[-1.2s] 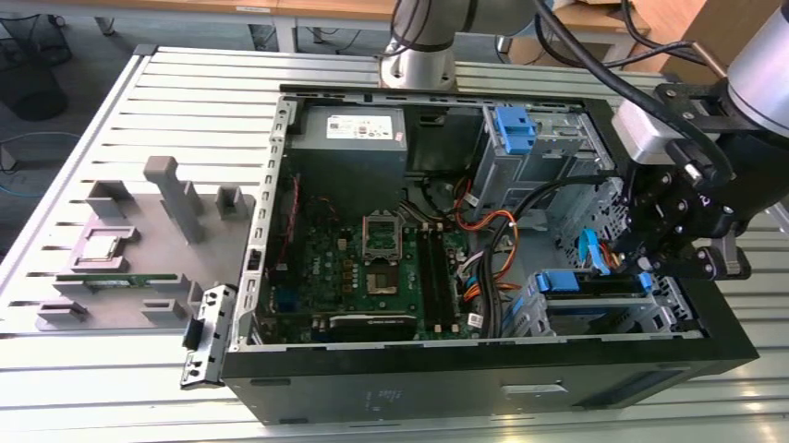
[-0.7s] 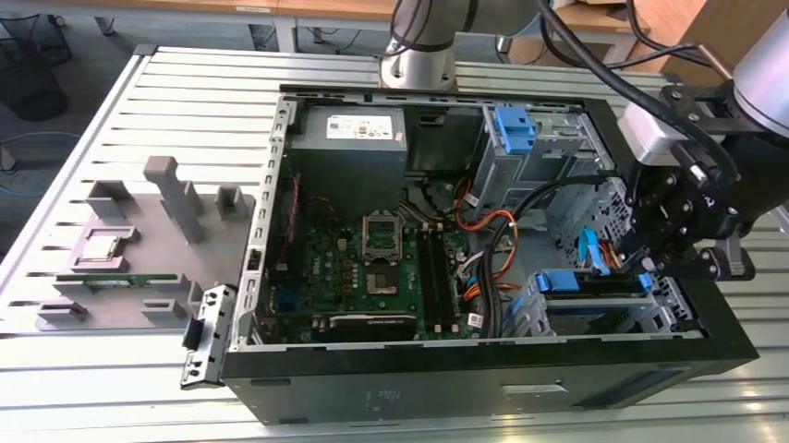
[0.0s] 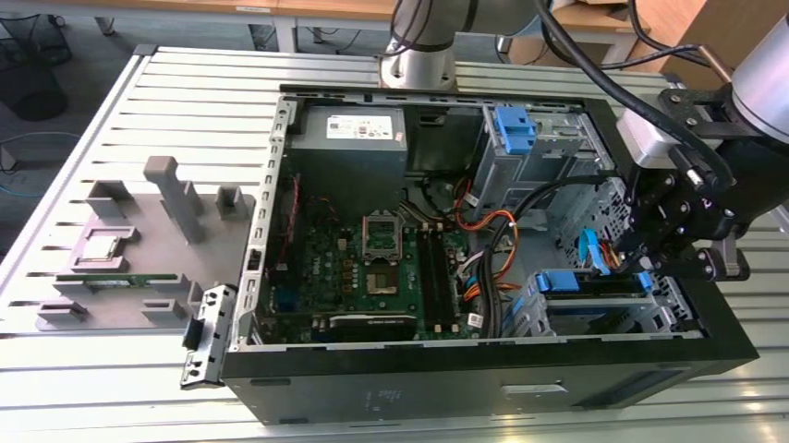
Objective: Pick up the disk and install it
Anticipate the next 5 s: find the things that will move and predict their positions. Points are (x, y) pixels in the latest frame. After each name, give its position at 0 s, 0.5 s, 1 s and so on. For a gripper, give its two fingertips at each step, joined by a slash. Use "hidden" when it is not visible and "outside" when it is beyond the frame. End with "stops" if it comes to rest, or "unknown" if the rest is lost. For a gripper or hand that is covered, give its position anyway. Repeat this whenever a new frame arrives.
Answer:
gripper: (628, 249)/(636, 268) (628, 249)/(636, 268) (628, 249)/(636, 268) (629, 252)/(635, 266) (632, 258)/(632, 259) (632, 258)/(632, 259) (633, 263)/(633, 263) (629, 268)/(630, 268) stops

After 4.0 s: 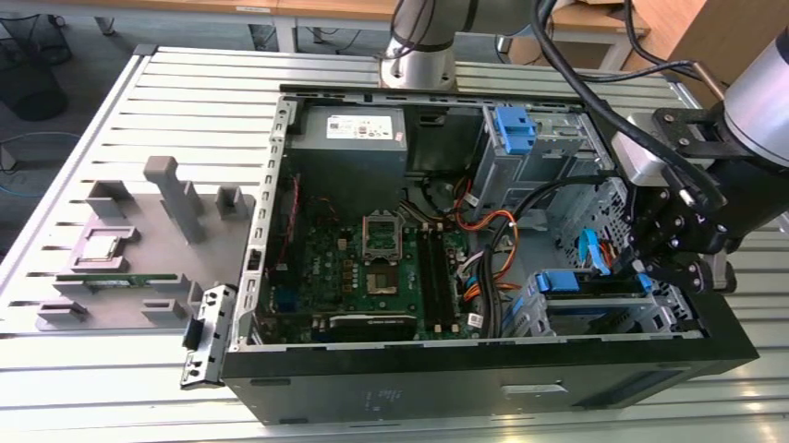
gripper: (629, 269)/(629, 269) (628, 269)/(628, 270) (628, 270)/(628, 270) (627, 270)/(627, 271) (627, 270)/(627, 271) (632, 265)/(633, 265) (641, 255)/(641, 256) (642, 254)/(642, 254) (623, 254)/(623, 255) (612, 255)/(612, 255) (613, 254)/(613, 254)

